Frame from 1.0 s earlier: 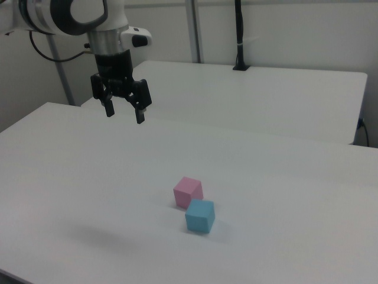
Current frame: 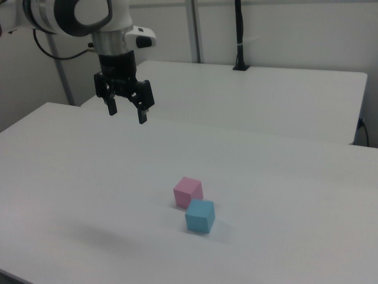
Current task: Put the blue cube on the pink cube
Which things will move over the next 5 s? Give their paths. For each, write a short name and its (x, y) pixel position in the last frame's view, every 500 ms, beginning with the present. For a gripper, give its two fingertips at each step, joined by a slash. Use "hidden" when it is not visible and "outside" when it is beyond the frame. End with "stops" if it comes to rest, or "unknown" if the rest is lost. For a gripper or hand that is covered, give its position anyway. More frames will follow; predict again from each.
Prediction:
blue cube: (200, 216) (200, 216) (200, 216) (200, 216) (200, 216) (200, 216) (200, 216) (200, 216) (200, 216) (199, 216) (195, 209)
gripper: (142, 122)/(114, 115) (142, 122)/(114, 115) (142, 122)/(114, 115) (142, 122)/(114, 115) (142, 122)/(114, 115) (142, 125)/(114, 120) (173, 163)/(138, 160) (212, 203)/(178, 202) (212, 208)/(180, 203) (209, 215)/(179, 210) (205, 217)/(185, 214)

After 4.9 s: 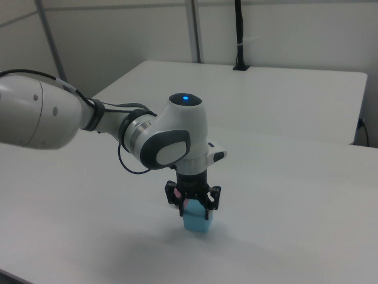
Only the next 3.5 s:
blue cube: (198, 215) (189, 194) (180, 173) (182, 175) (184, 178) stops
gripper: (207, 217)/(182, 214) (200, 207)/(182, 205) (185, 174)/(167, 171) (179, 168)/(163, 164) (189, 179)/(174, 176) (192, 179)/(168, 172) (190, 150)/(164, 142) (143, 115)/(120, 105)

